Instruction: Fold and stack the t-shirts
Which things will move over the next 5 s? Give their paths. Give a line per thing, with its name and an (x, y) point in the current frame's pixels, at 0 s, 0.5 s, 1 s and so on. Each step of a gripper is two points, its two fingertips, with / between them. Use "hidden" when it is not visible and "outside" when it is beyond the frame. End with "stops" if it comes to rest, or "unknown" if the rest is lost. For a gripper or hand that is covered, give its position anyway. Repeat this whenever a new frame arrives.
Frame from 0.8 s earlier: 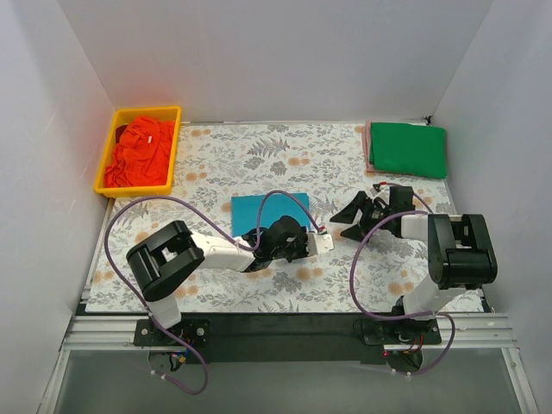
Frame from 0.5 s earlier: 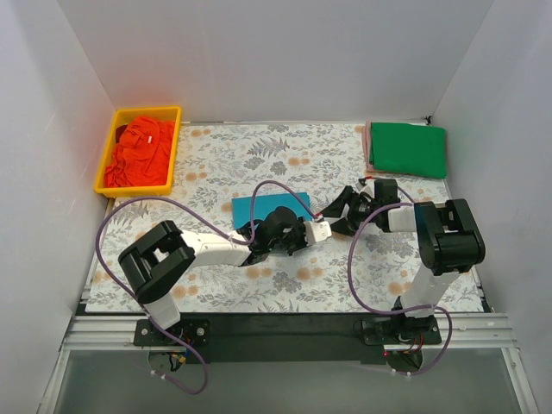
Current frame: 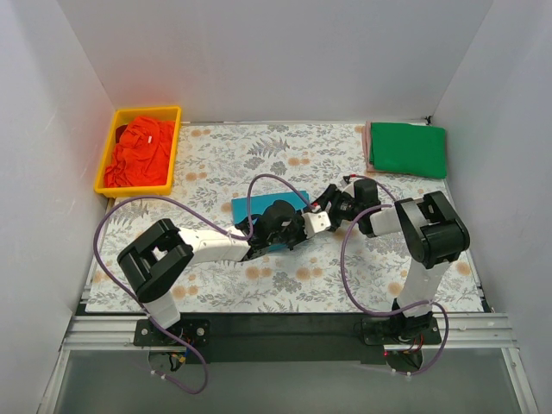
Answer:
teal folded t-shirt: (273, 223) (273, 223) (274, 223) (309, 186) (343, 154) (362, 137) (366, 128) (371, 122) (383, 125) (394, 131) (402, 134)
robot's left gripper: (311, 231)/(312, 233) (312, 230)/(312, 232) (312, 224)/(314, 231) (260, 195)/(280, 213) (252, 208)/(272, 222) (251, 211)/(271, 225) (249, 212)/(270, 225) (248, 212)/(270, 225) (248, 212)/(270, 225) (248, 216)/(270, 230) (249, 219)/(271, 233)
robot's right gripper: (302, 210)/(310, 220) (296, 204)/(301, 212) (297, 209)/(297, 209) (315, 170)/(315, 170) (361, 127)/(361, 127) (369, 114)/(369, 114) (372, 107)/(372, 107) (379, 100)/(379, 100) (397, 100)/(397, 100) (411, 109)/(411, 109) (423, 112)/(423, 112)

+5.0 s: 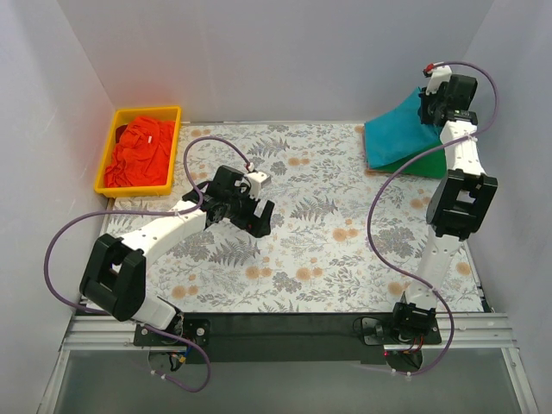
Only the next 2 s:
teal folded t-shirt: (402, 133) (406, 141) stops
robot's left gripper: (249, 218)/(271, 232) (248, 220)/(270, 234) (248, 220)/(271, 234) (225, 186)/(251, 191) (206, 205)/(234, 208)
robot's right gripper: (421, 112)/(421, 112) (424, 116)/(432, 114) (418, 115)/(445, 108) (389, 122)/(416, 112) (363, 201)/(385, 193)

